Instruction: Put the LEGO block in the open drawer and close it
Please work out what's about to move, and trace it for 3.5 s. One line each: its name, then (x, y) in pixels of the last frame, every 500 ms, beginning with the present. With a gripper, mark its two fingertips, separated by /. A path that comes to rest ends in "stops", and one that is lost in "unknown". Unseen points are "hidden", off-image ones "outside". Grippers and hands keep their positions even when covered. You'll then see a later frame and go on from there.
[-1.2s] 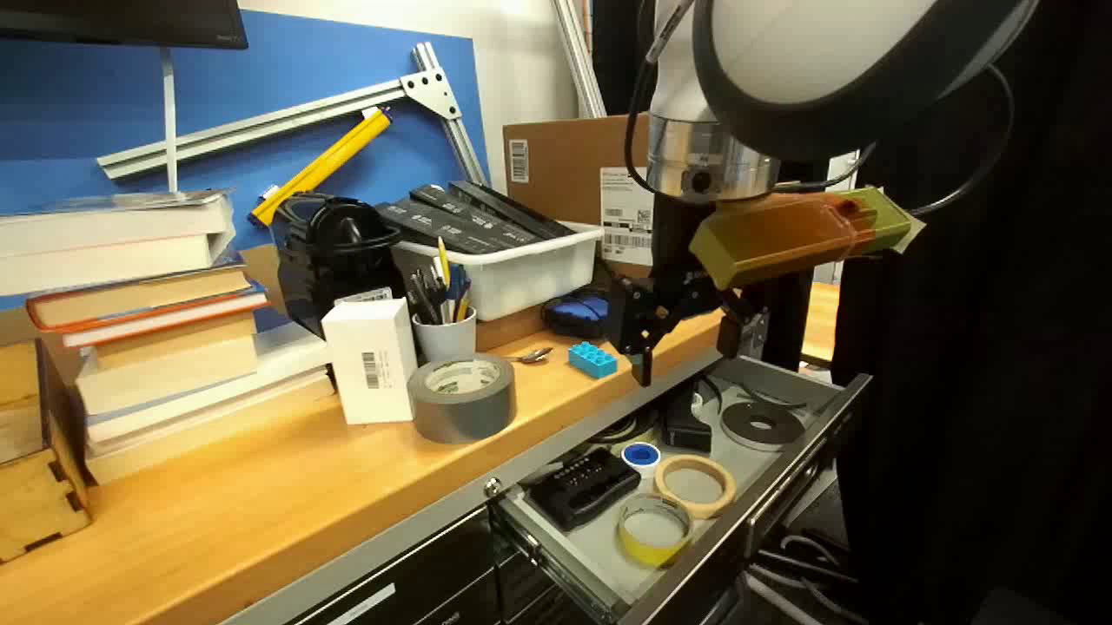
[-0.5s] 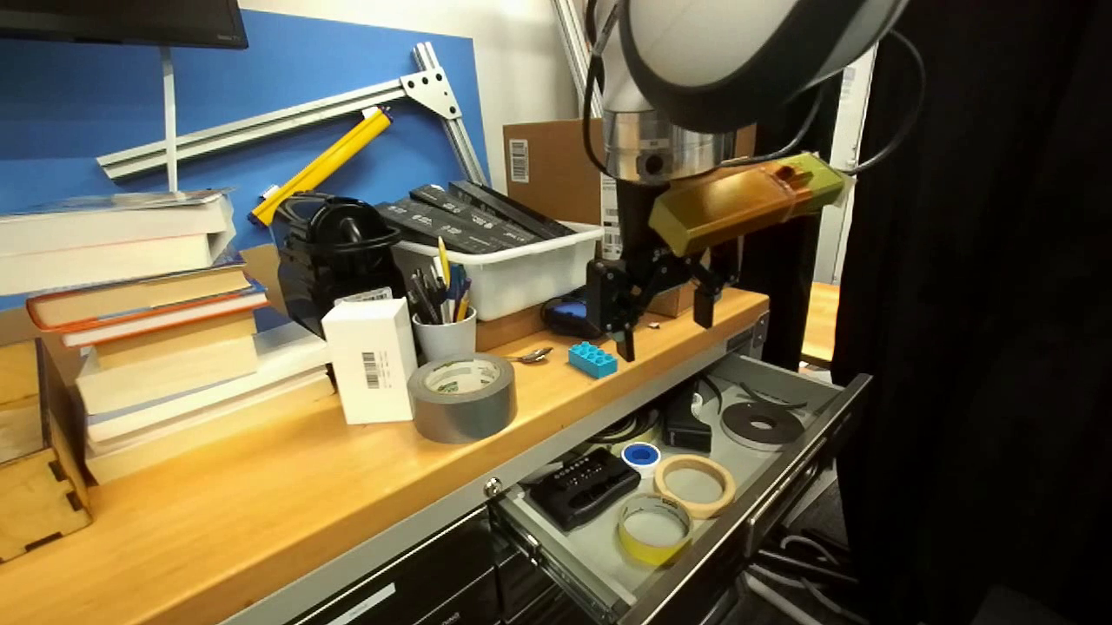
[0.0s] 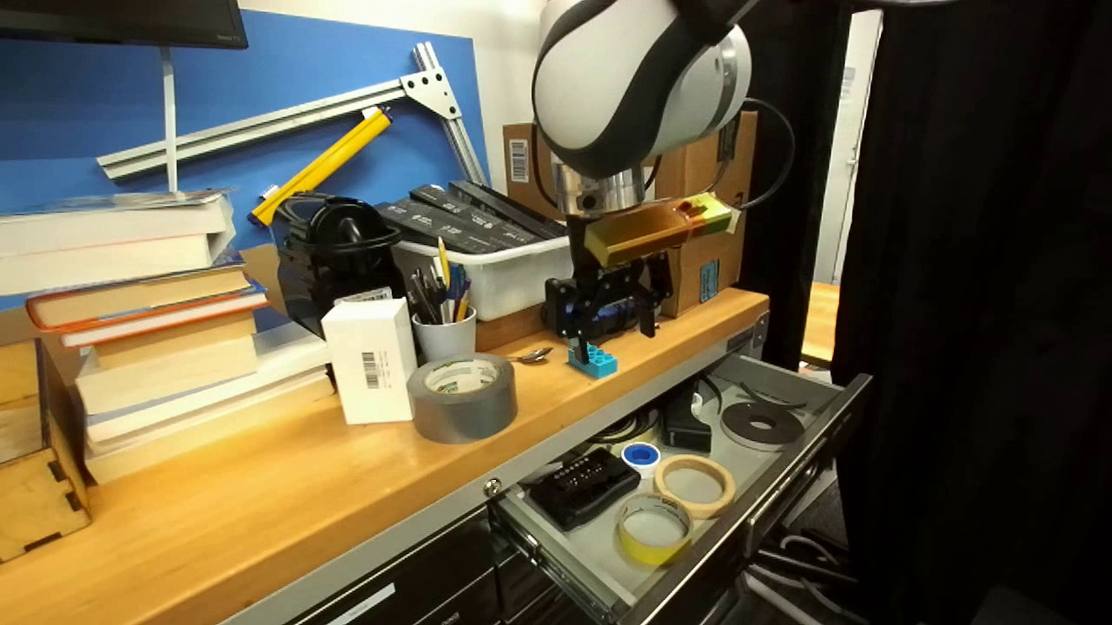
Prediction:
blue LEGO block: (592, 359) (595, 358) (632, 365) (668, 411) (692, 479) (692, 479) (681, 475) hidden
gray metal drawer with black front: (688, 486) (688, 486) (688, 486) (688, 486) (688, 486) (688, 486) (676, 480) (611, 447)
gripper: (646, 335)/(586, 361) (628, 362)/(583, 380) (625, 361)/(602, 369) (735, 424)/(710, 435) (819, 443)/(770, 471) (889, 480)/(855, 544) (823, 522)/(780, 592) (719, 481)/(662, 529)

